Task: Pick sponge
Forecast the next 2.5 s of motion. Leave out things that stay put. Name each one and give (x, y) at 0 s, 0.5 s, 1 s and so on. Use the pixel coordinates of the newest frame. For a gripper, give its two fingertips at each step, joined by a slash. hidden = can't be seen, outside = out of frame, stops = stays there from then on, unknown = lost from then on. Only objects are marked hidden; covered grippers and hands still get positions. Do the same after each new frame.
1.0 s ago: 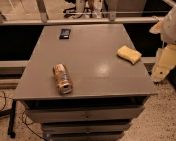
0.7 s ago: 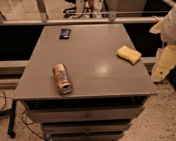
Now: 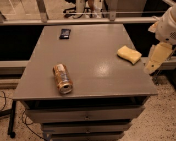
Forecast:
yellow sponge: (129, 55) (129, 55) (129, 55) (129, 55) (127, 52) (123, 48)
robot gripper: (147, 72)/(149, 30) (141, 65)/(147, 37) (134, 64)/(141, 47) (129, 65)/(134, 50) (125, 61)/(129, 49) (122, 55)/(125, 44)

